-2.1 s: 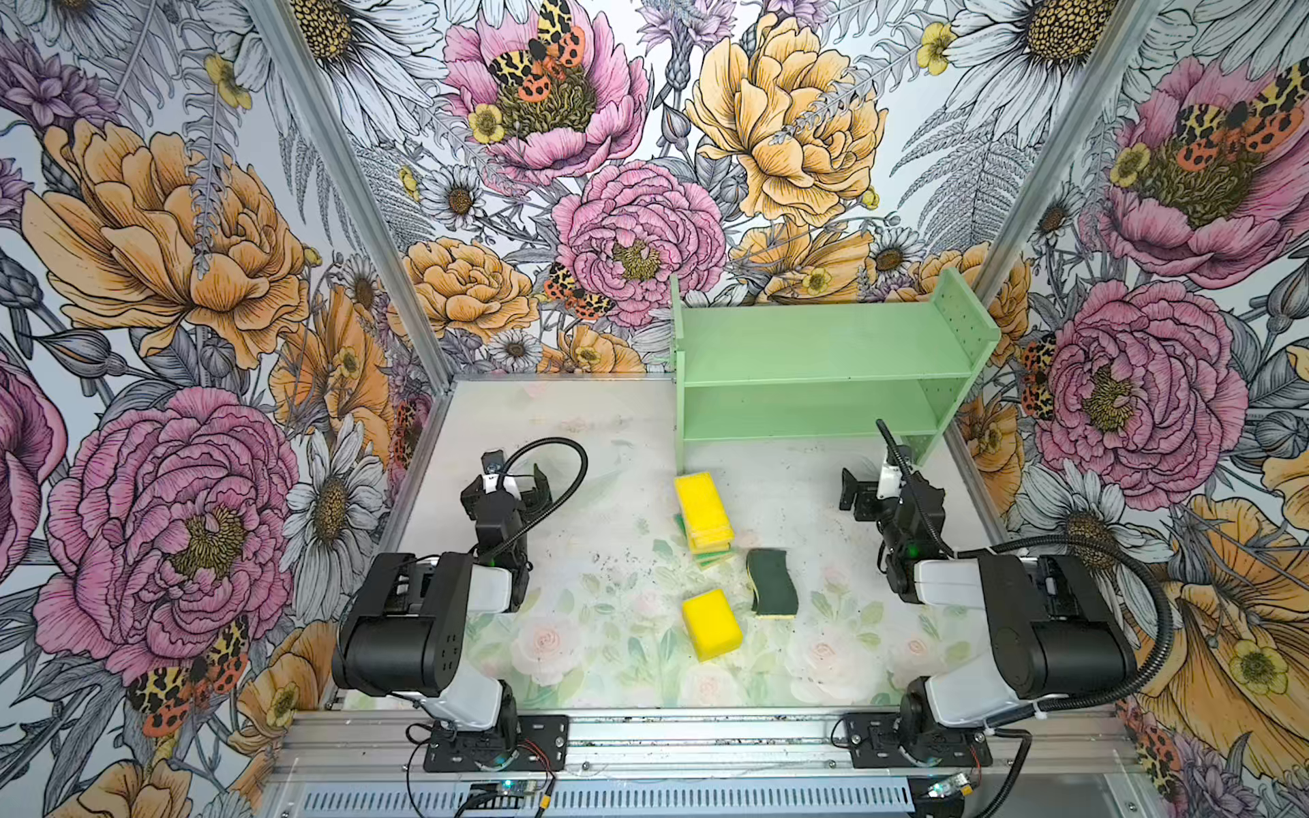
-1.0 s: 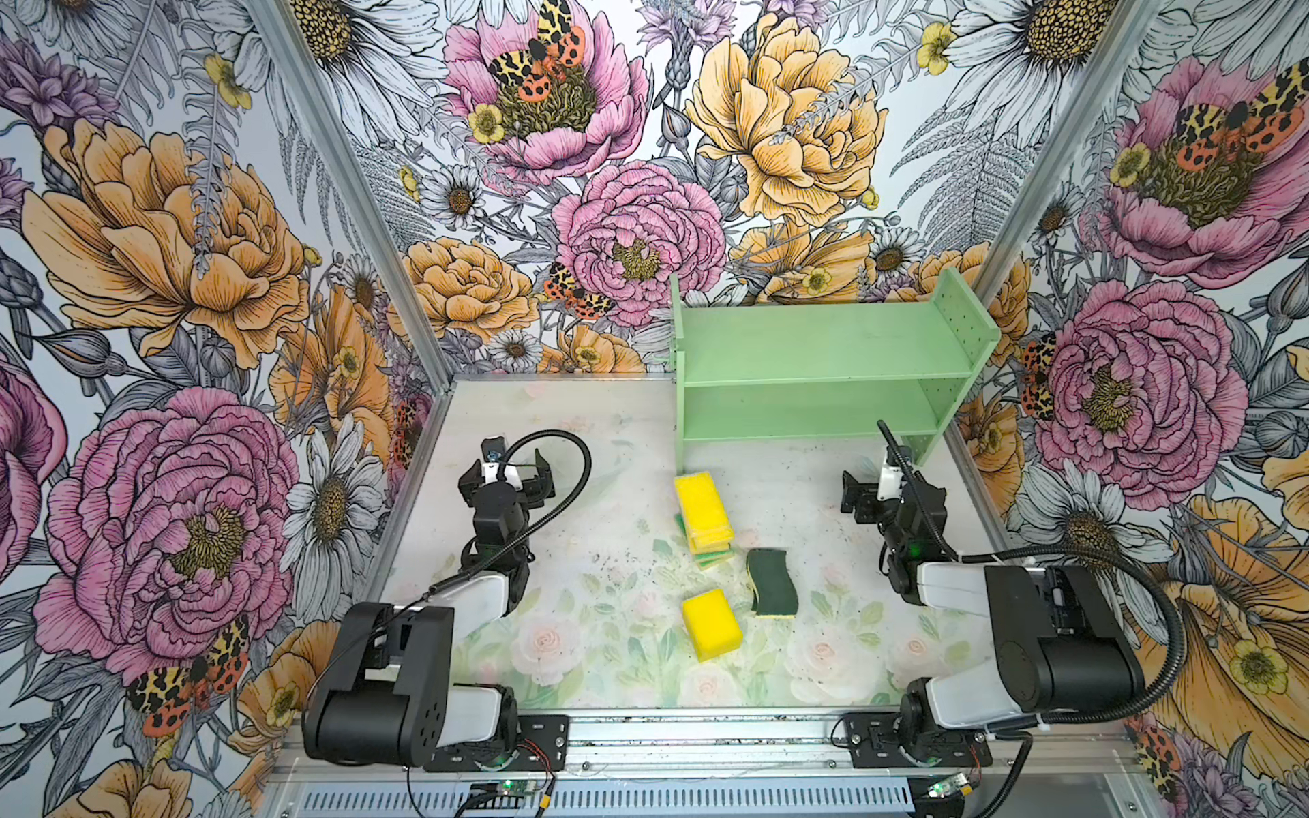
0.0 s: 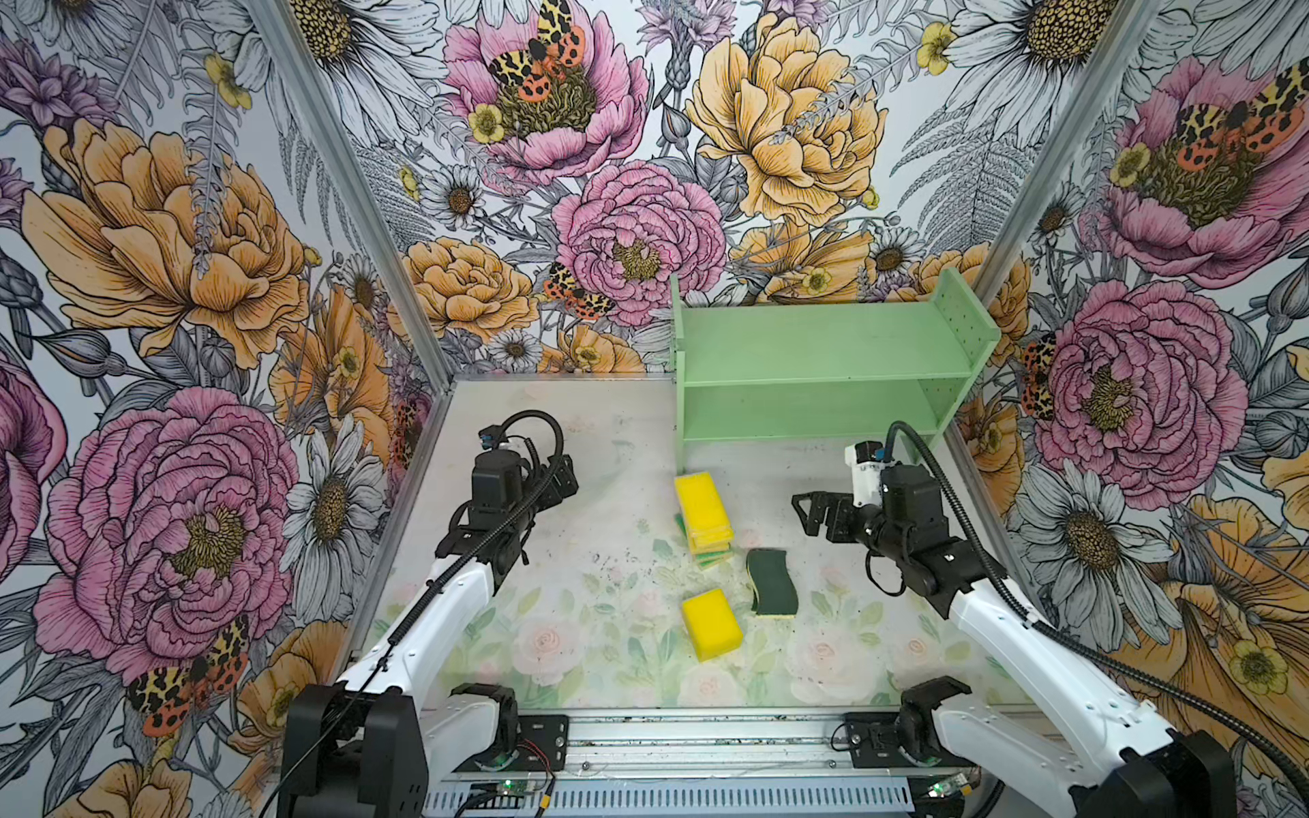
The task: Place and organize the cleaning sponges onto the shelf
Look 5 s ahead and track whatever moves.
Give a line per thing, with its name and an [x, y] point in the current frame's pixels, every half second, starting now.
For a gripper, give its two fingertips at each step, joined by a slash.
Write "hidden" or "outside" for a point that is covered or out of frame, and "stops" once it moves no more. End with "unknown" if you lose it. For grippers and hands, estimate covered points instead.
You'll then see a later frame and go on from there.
green and yellow scouring sponge: [771, 581] [771, 581] [771, 581] [771, 581] [771, 581] [772, 580] [774, 579] [777, 575] [794, 553] [834, 505] [859, 467]
robot's left gripper: [524, 480]/[570, 460] [546, 504]/[588, 479] [547, 510]/[589, 485] [552, 519]/[594, 494] [556, 518]/[599, 493] [562, 516]/[604, 493] stops
robot's right gripper: [793, 500]/[839, 502] [767, 560]/[816, 558] [760, 589]/[809, 585] [755, 604]/[804, 597] [759, 602]/[804, 595] [762, 602]/[804, 596] [768, 603]/[803, 599] [774, 601]/[803, 598] [787, 580]/[815, 576] [823, 527]/[849, 530] [853, 481]/[879, 486]

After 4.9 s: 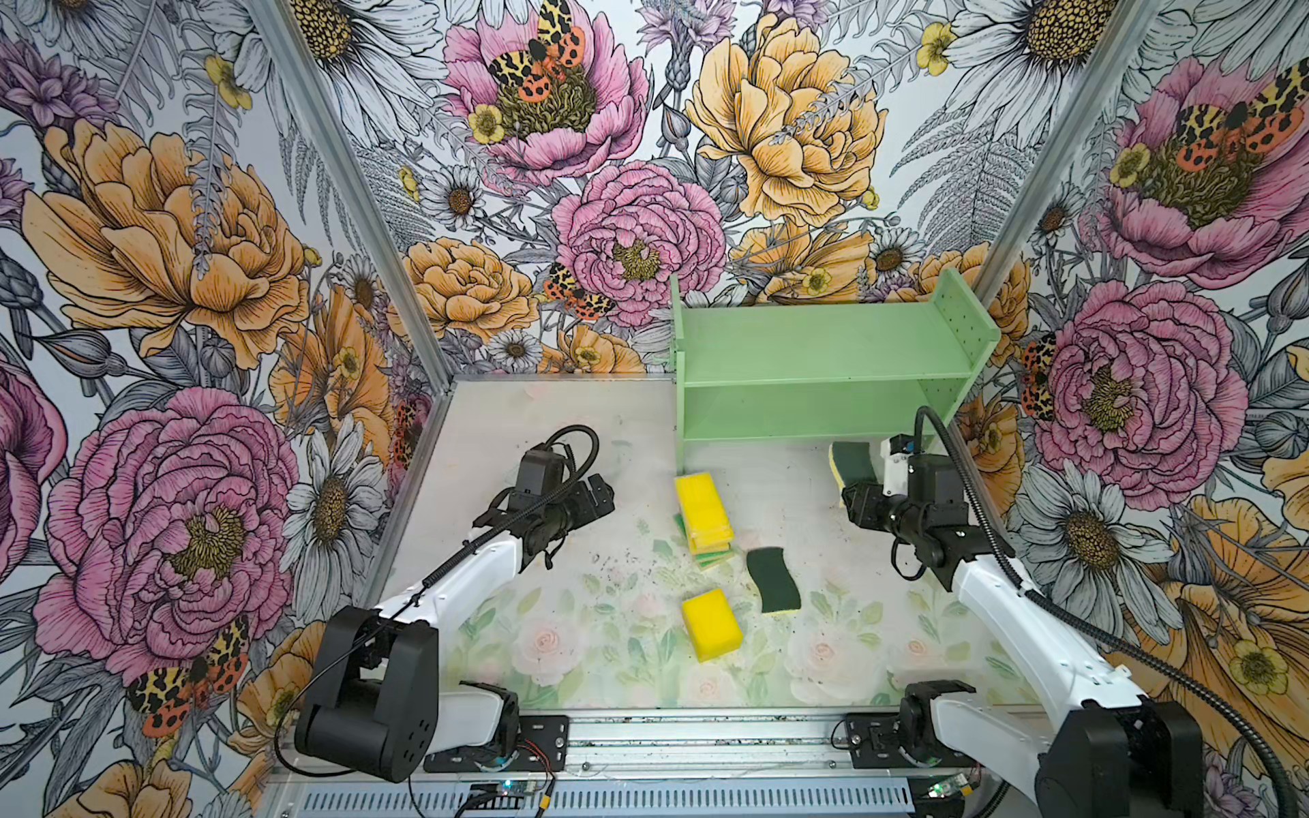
green and yellow scouring sponge: [855, 472] [875, 446] [894, 420] [900, 407] [896, 404] stops
robot's right gripper: [844, 492]/[870, 496] [881, 458]/[907, 463] [892, 432]/[916, 436] [888, 424]/[910, 428] [881, 426]/[904, 430] [877, 420]/[899, 424] stops

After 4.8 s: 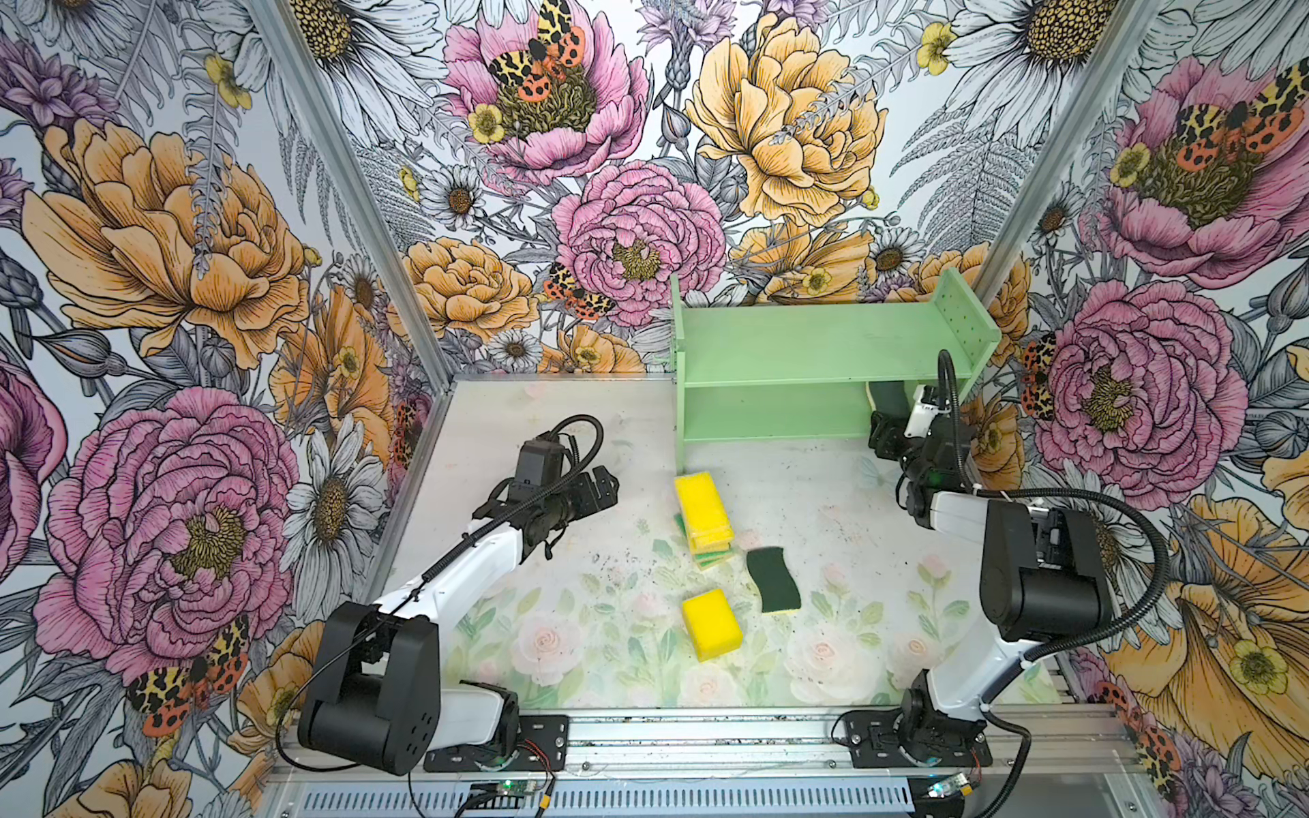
robot's right gripper: [875, 413]/[906, 420] [873, 413]/[907, 420] [872, 412]/[909, 420] [880, 426]/[925, 435] [842, 485]/[886, 496] [780, 559]/[825, 558] [760, 590]/[803, 581] [756, 603]/[801, 591] [755, 595]/[795, 586] [760, 601]/[802, 594] [759, 603]/[793, 597]

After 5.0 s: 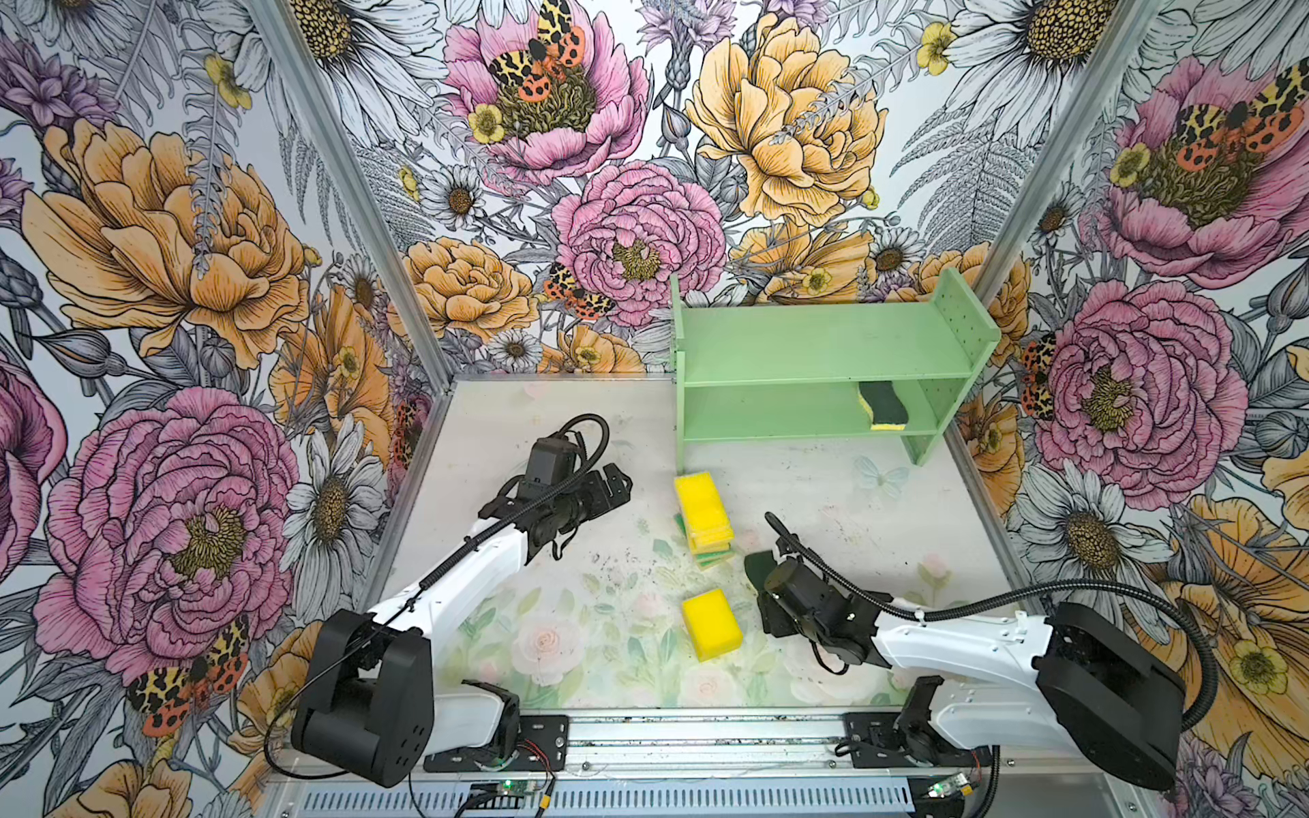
green and yellow scouring sponge: [771, 581] [797, 548] [827, 503] [852, 451] [850, 430] [847, 408] stops
robot's right gripper: [759, 603]/[794, 597] [766, 587]/[794, 583] [822, 523]/[851, 525] [842, 454]/[869, 456] [836, 423]/[859, 425] [834, 419]/[856, 422] stops

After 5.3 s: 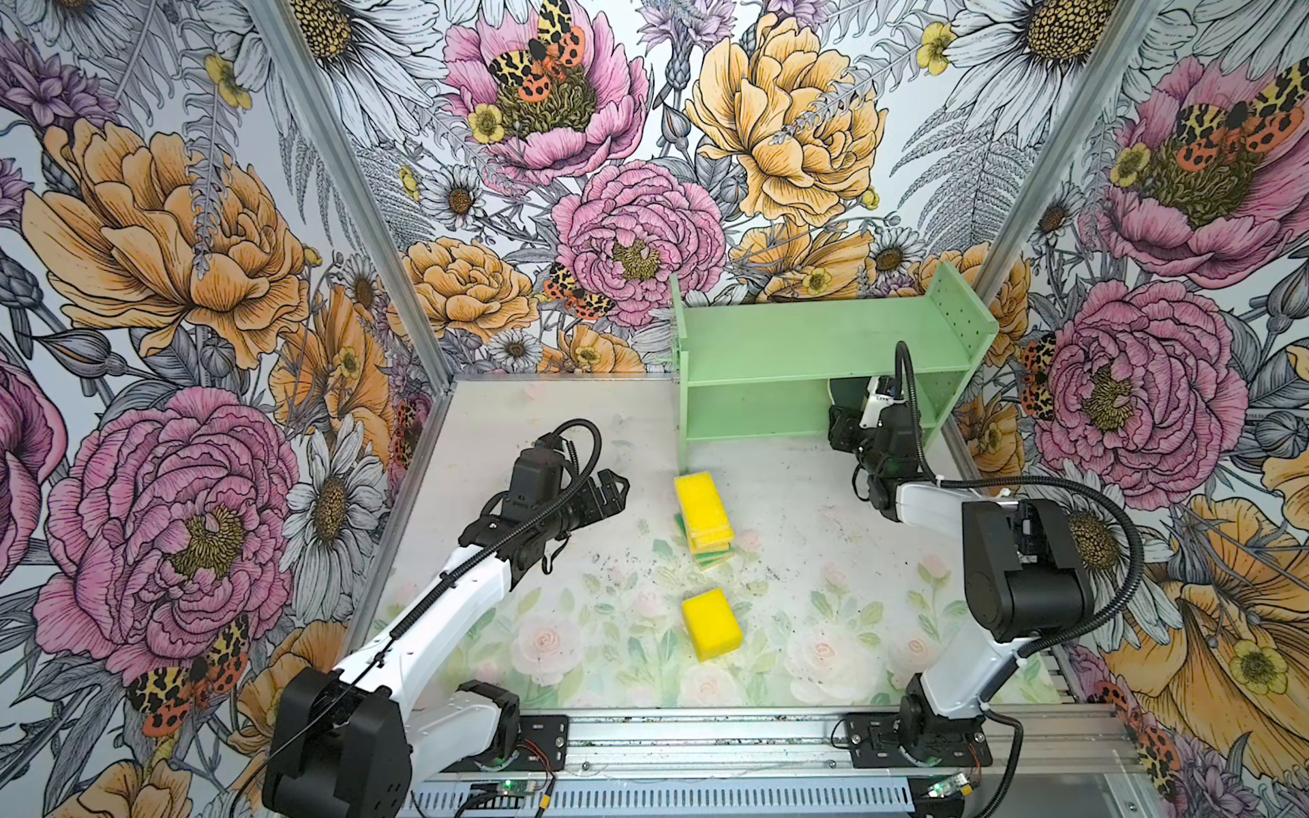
robot's left gripper: [584, 502]/[628, 484] [588, 501]/[631, 484] [594, 499]/[636, 482] [595, 498]/[637, 482] [596, 497]/[638, 482] [596, 497]/[638, 482] [596, 497]/[638, 482] [596, 497]/[638, 482] [595, 497]/[637, 482] [599, 500]/[640, 481] [611, 508]/[651, 487]
robot's right gripper: [832, 408]/[852, 413] [834, 406]/[854, 410] [835, 407]/[855, 412] [837, 405]/[858, 410] [835, 404]/[861, 411] [833, 403]/[863, 411] [833, 403]/[863, 411] [834, 408]/[868, 417] [816, 421]/[855, 427] [827, 432]/[873, 438] [766, 511]/[809, 512]

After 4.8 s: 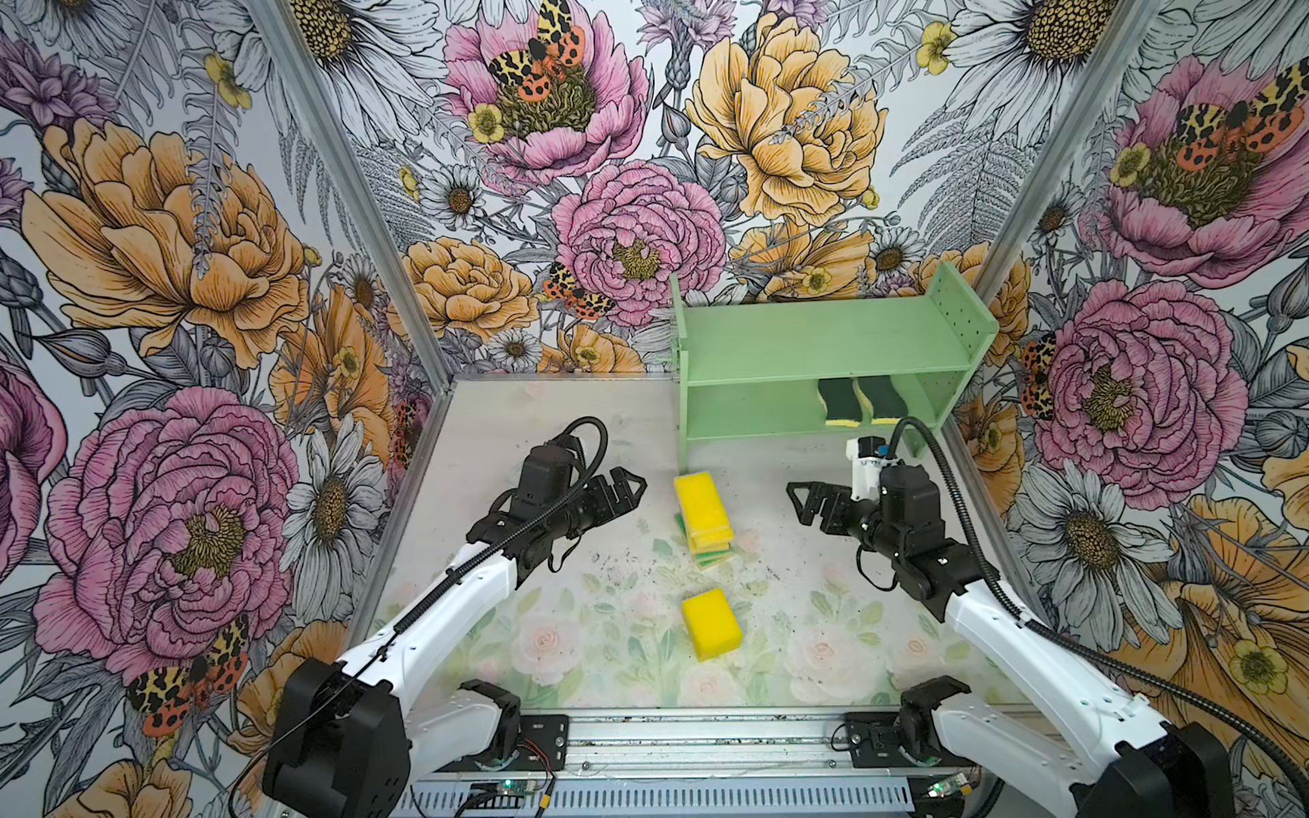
robot's left gripper: [605, 505]/[645, 484] [613, 511]/[653, 488] [607, 515]/[648, 492] [585, 526]/[619, 499] stops
robot's right gripper: [788, 487]/[831, 493] [738, 542]/[780, 534] [723, 535]/[767, 523] [677, 519]/[725, 505] [677, 512]/[730, 500] [682, 520]/[734, 507] stops

